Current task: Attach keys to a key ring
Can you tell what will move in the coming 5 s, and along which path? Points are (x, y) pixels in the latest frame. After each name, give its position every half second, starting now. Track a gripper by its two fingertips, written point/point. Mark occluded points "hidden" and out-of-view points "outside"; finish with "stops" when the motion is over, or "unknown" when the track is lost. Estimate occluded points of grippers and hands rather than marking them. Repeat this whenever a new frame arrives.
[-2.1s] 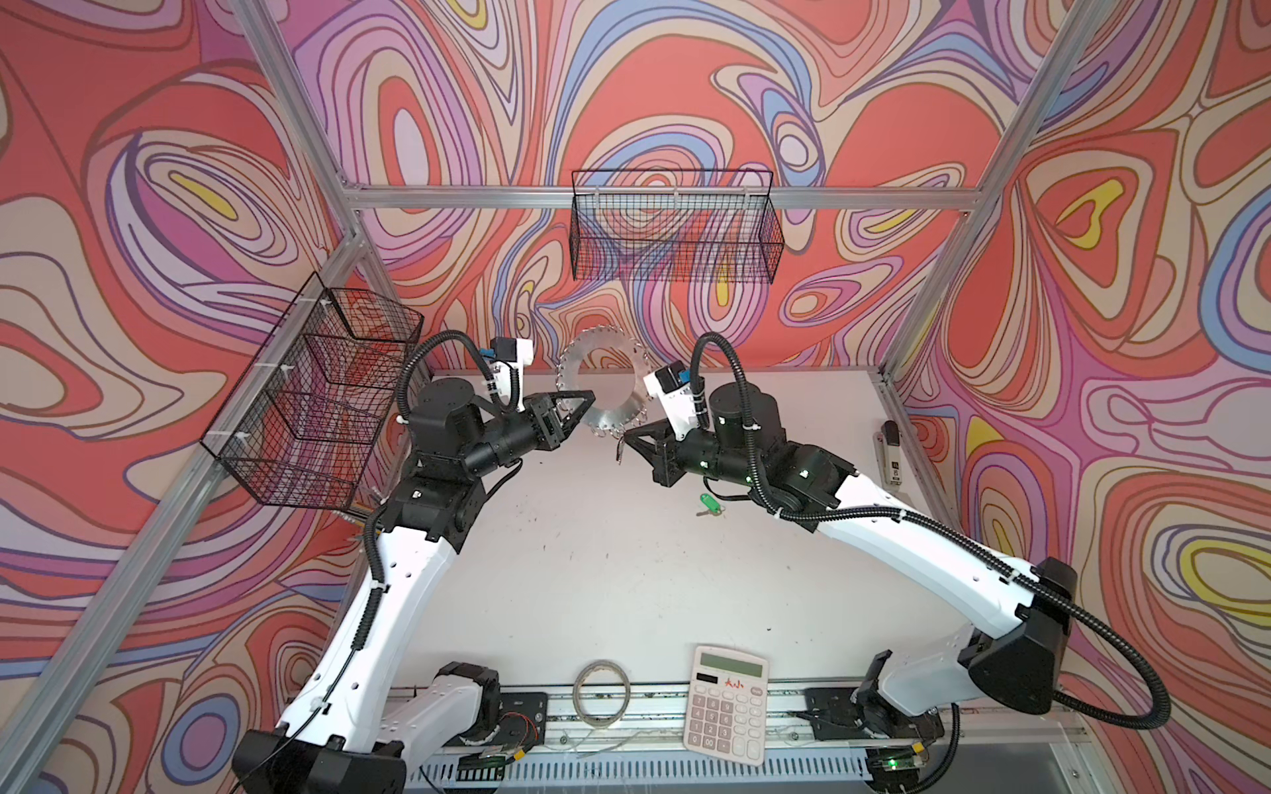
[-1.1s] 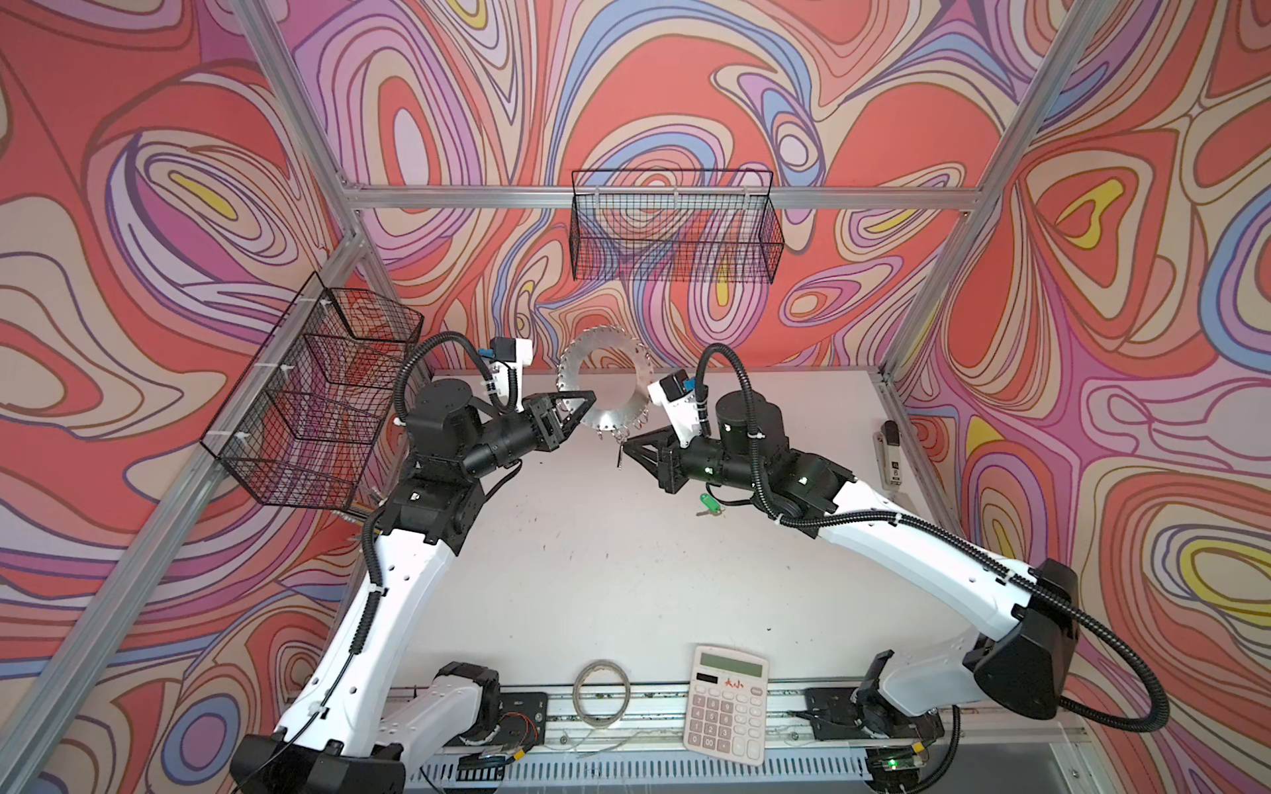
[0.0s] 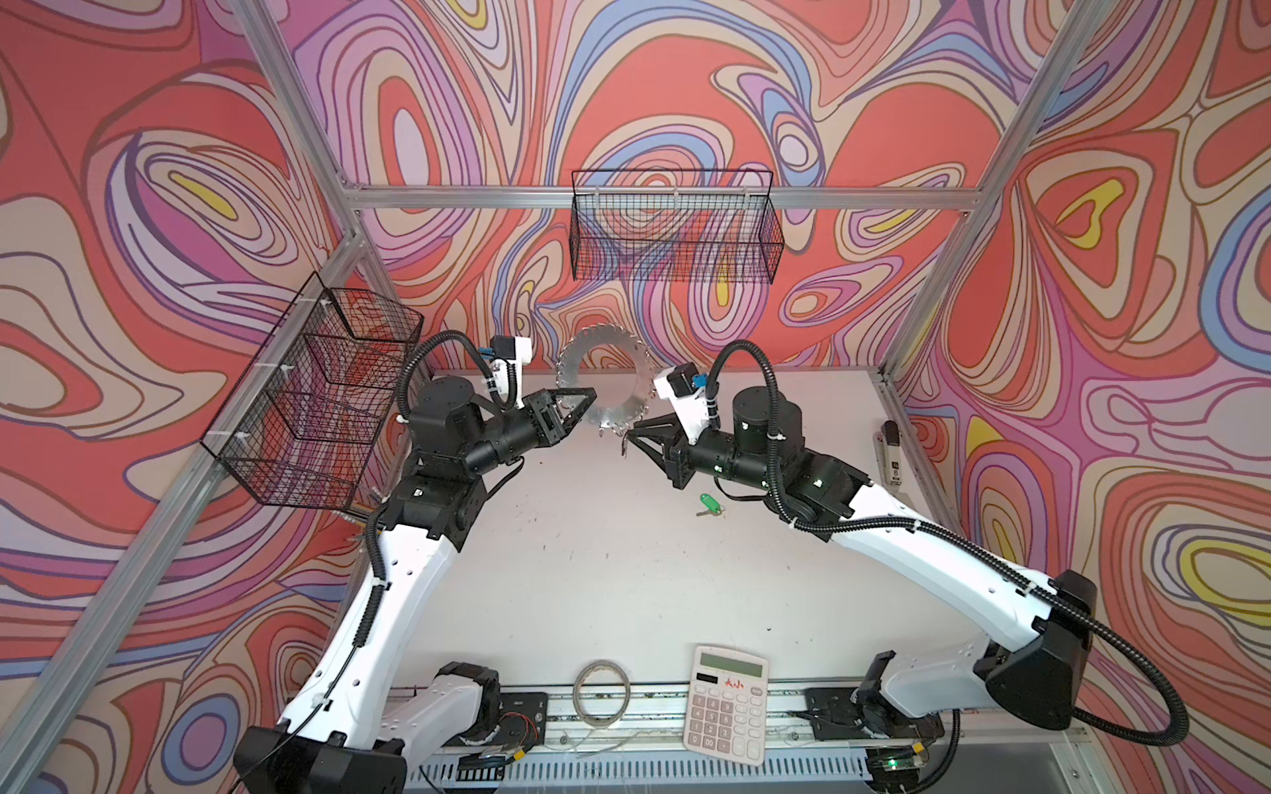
large metal key ring disc: (606, 377) (606, 377) (606, 376) (604, 375) (607, 379) (615, 417) (624, 476) (636, 514) (646, 507) stops
small dark key: (624, 445) (622, 445) (623, 445) (621, 445) (624, 449) (628, 465) (629, 486) (635, 496) (645, 491) stops
robot's left gripper: (593, 394)/(594, 394) (593, 394)/(594, 394) (592, 392)/(594, 392) (592, 391)/(593, 391) (592, 393)/(593, 393) (608, 410)/(609, 409) (610, 427)/(617, 420) (603, 459)/(610, 453) (632, 498)/(640, 496) (639, 507)/(652, 508) (642, 493)/(657, 497)
robot's right gripper: (628, 434)/(633, 429) (625, 433)/(634, 424) (621, 430)/(628, 423) (624, 426)/(624, 426) (627, 429)/(627, 429) (630, 454)/(630, 454) (626, 483)/(626, 483) (638, 474)/(638, 474) (657, 473)/(657, 473) stops

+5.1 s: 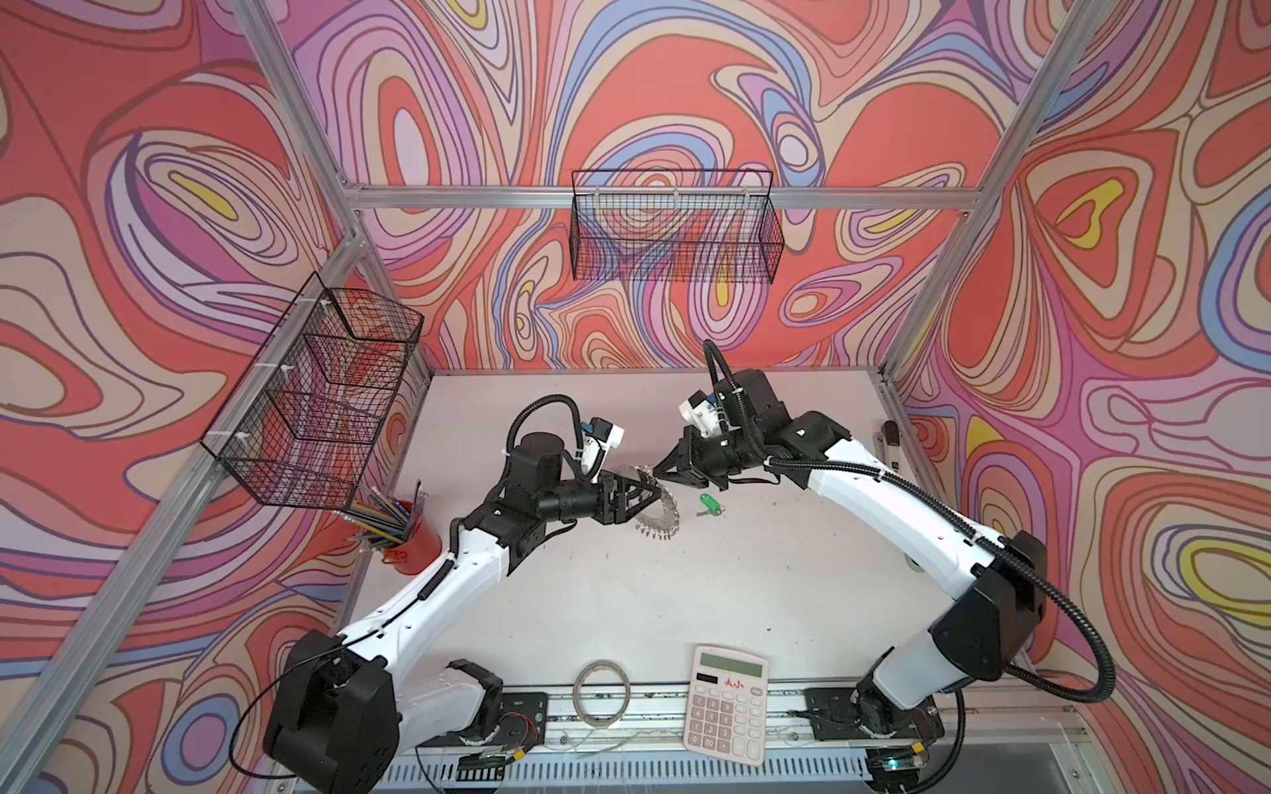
robot's left gripper: (645, 488)/(659, 493) (652, 486)/(656, 488) (649, 490)/(650, 490) (638, 491)/(649, 494) (622, 475)/(630, 480) (644, 473)/(651, 482) stops

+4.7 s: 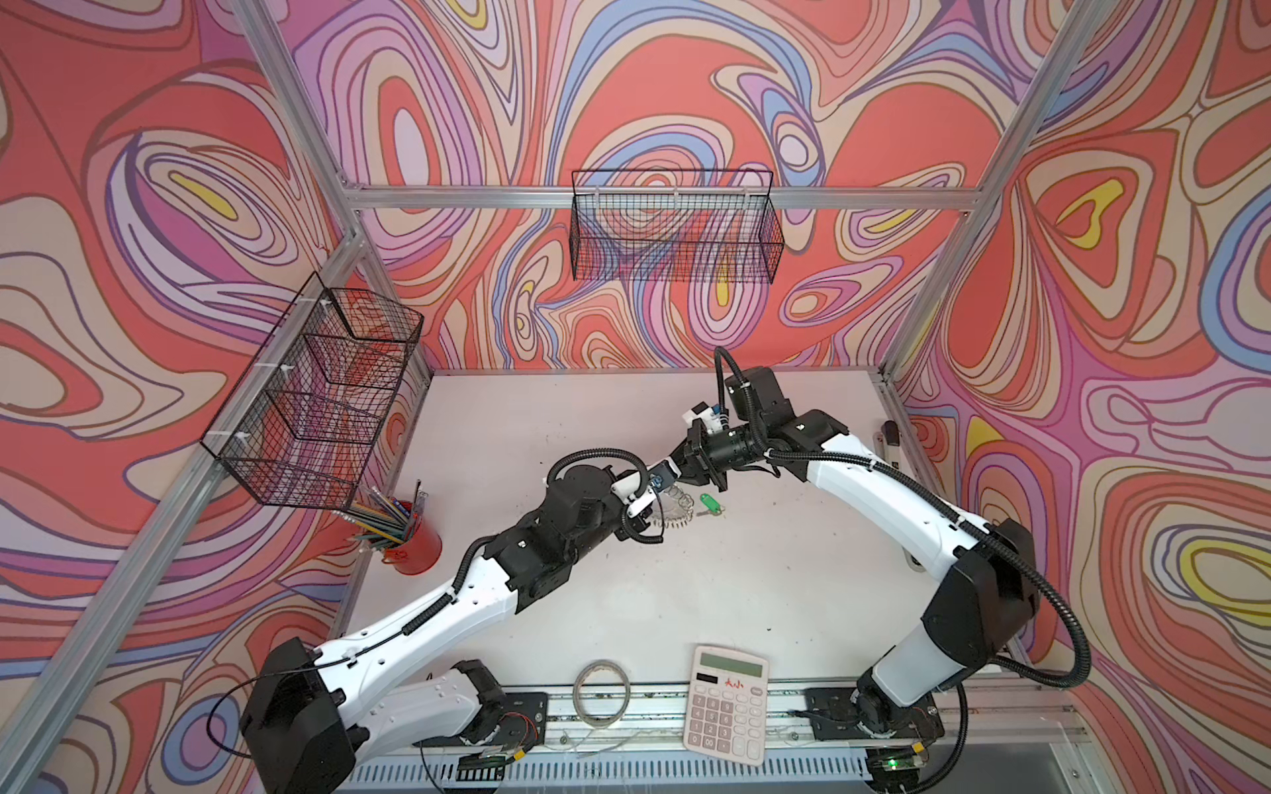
large metal key ring disc: (665, 504) (677, 498) (683, 493) (682, 508) (678, 531) (672, 529) (668, 518) (674, 508) stops
robot's left gripper: (650, 471)/(656, 479) (653, 468)/(657, 473) (654, 466)/(654, 466) (661, 475)/(661, 475) (661, 504)/(661, 504) (661, 491)/(661, 491) (658, 488)/(658, 488) (664, 472)/(664, 472) (668, 468)/(668, 468) (660, 460)/(675, 466) (645, 438)/(662, 449)
robot's right gripper: (653, 473)/(653, 473) (655, 469)/(655, 469) (656, 468)/(656, 468) (658, 466)/(664, 473) (683, 437)/(694, 439) (683, 488)/(697, 483) (672, 513)/(687, 501) (667, 508)/(678, 496) (677, 493)/(677, 493) (676, 482)/(676, 482) (672, 478)/(672, 478)

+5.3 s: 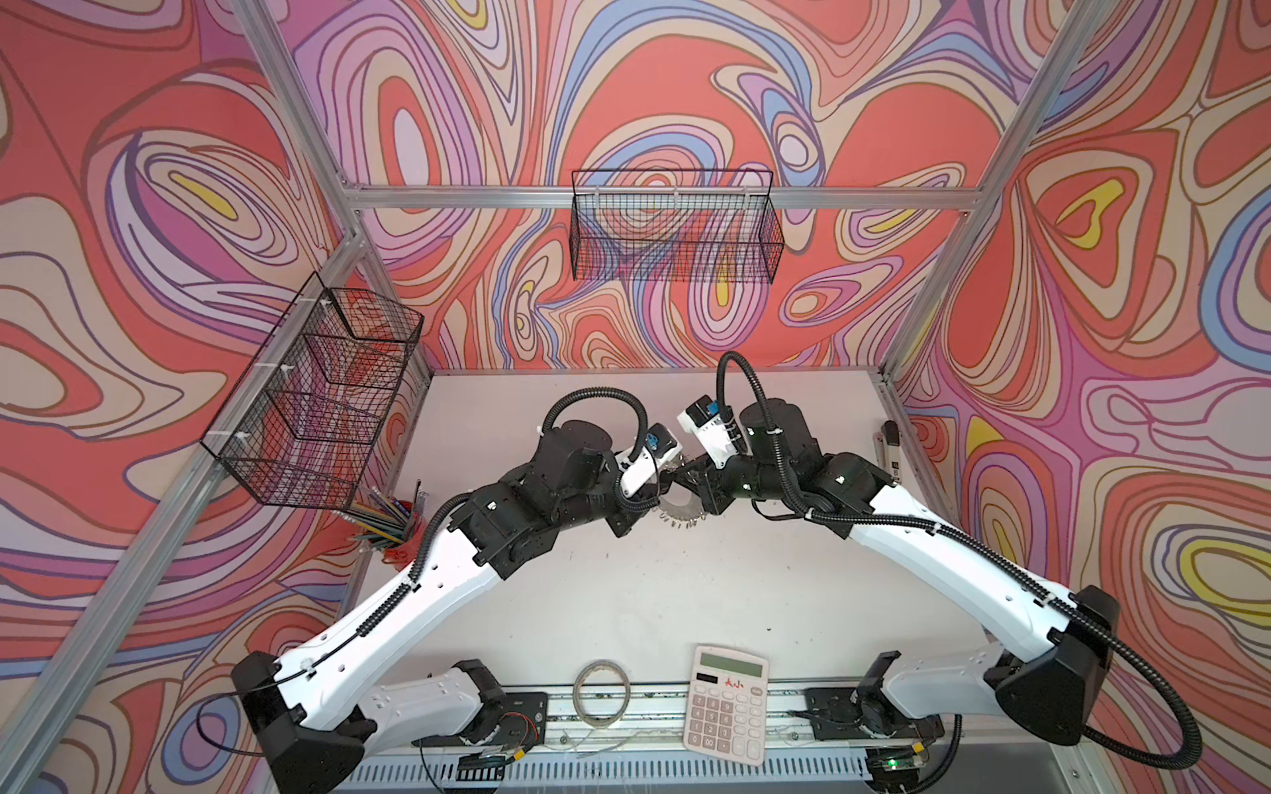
robot's left gripper: (655, 471)/(666, 487) (675, 458)/(683, 472) (677, 456)/(683, 469) (667, 455)/(674, 467) (670, 458)/(677, 470) (673, 457)/(680, 468) (672, 452)/(677, 459) (676, 449)/(676, 449) (666, 445)/(666, 445) (663, 444)/(663, 444) (669, 432)/(669, 432)
robot's right gripper: (674, 476)/(674, 476) (673, 480)/(673, 480) (675, 477)/(675, 477) (674, 480)/(674, 480) (674, 480)/(674, 480) (674, 481)/(675, 481) (674, 480)/(674, 480) (673, 480)/(673, 480) (667, 477)/(667, 477) (667, 473)/(687, 455) (652, 457)/(676, 437)

